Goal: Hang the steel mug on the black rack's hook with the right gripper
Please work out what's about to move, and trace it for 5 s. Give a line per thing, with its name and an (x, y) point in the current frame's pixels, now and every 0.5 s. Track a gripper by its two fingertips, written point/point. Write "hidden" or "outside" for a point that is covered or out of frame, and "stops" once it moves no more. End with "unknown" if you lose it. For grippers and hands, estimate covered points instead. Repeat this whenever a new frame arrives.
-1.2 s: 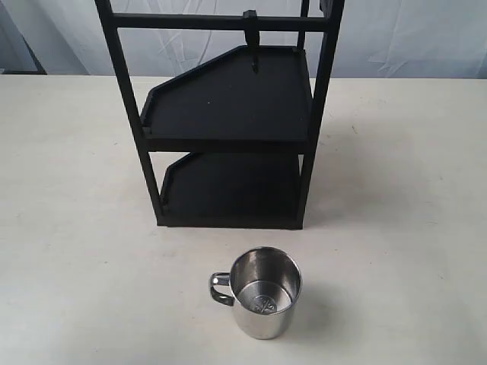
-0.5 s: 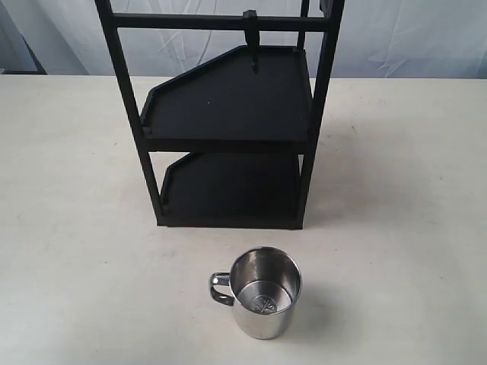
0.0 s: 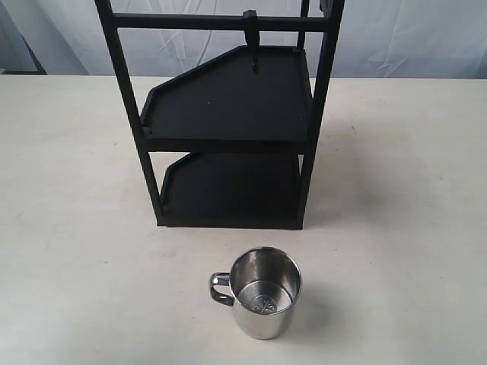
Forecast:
steel mug: (263, 292) (263, 292) (263, 292) (261, 281) (255, 225) (248, 169) (265, 122) (257, 145) (267, 123) (269, 118) (266, 119)
robot's right gripper: outside (431, 250)/(432, 250) (323, 264)/(335, 261) (291, 265)/(326, 258) (287, 264)/(289, 264) (286, 184)/(287, 186) (302, 140)/(304, 142) (288, 167)/(289, 168) (308, 143)/(310, 144) (307, 141)/(311, 145) (297, 130)/(325, 162)

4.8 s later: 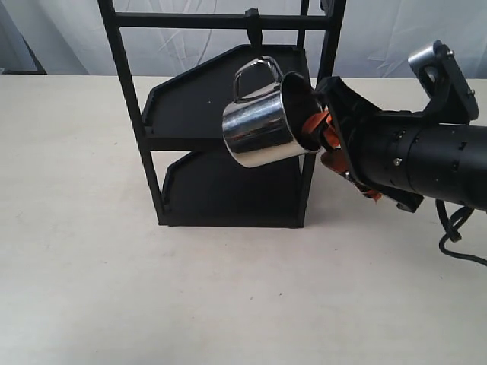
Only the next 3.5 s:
robot's right gripper: (304, 127)/(331, 158) (307, 110)/(334, 144) (344, 76)/(345, 78) (353, 76)/(353, 76) (477, 165)/(478, 165) outside outside outside

